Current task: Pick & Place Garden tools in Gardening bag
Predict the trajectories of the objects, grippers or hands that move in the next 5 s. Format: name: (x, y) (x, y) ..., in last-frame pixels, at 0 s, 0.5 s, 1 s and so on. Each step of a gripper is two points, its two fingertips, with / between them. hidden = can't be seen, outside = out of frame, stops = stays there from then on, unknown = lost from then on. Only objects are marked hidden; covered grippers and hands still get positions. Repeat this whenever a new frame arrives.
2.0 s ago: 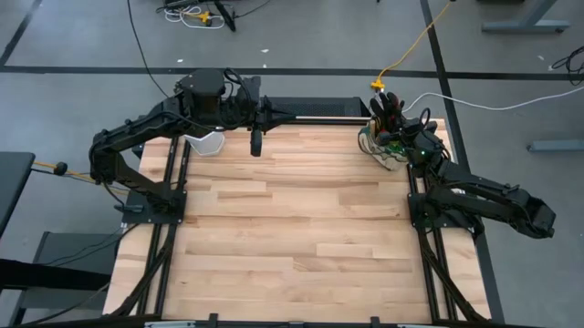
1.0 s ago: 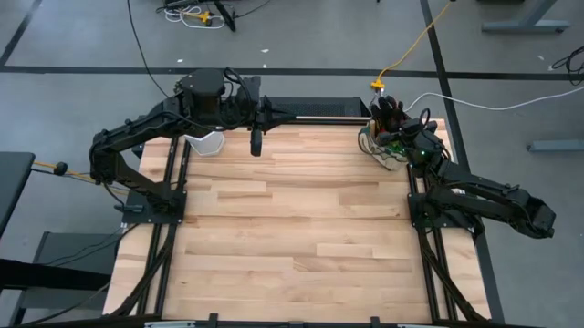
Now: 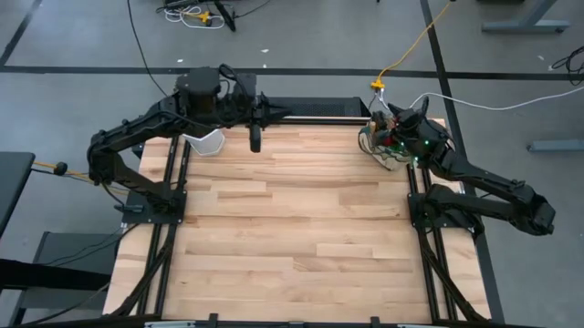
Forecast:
robot's left gripper: (292, 110)/(292, 110) (277, 103)/(277, 103) (290, 113)/(290, 113) (294, 128)/(294, 128) (295, 141)/(296, 141) (297, 148)/(297, 149) stops
robot's right gripper: (373, 112)/(388, 105) (360, 119)/(372, 109) (358, 122)/(369, 112) (362, 117)/(371, 109) (360, 120)/(365, 114) (356, 126)/(357, 125) (352, 133)/(352, 133) (348, 145)/(348, 145) (347, 153)/(347, 153) (341, 165)/(341, 165) (347, 182)/(347, 182)

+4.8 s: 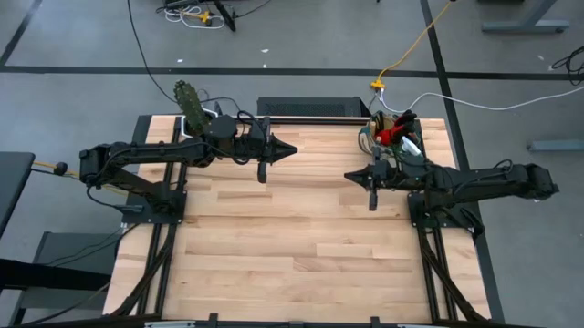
robot's left gripper: (297, 150)/(297, 151) (297, 150)/(297, 151) (297, 150)/(297, 151) (297, 150)/(297, 151) (297, 150)/(297, 151) (297, 150)/(297, 151) (297, 149)/(297, 151) (297, 149)/(297, 151) (297, 149)/(297, 151) (289, 155)/(289, 157) (259, 176)/(259, 177)
robot's right gripper: (344, 175)/(344, 175) (352, 184)/(352, 184) (356, 186)/(356, 186) (360, 187)/(360, 187) (363, 193)/(363, 193) (365, 192)/(365, 192) stops

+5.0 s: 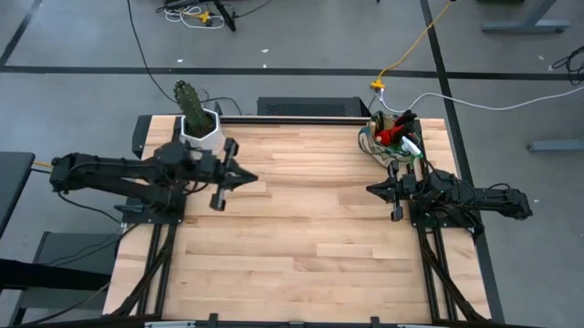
robot's left gripper: (259, 176)/(259, 177) (238, 188)/(238, 189) (229, 191)/(229, 192) (228, 196)/(228, 197) stops

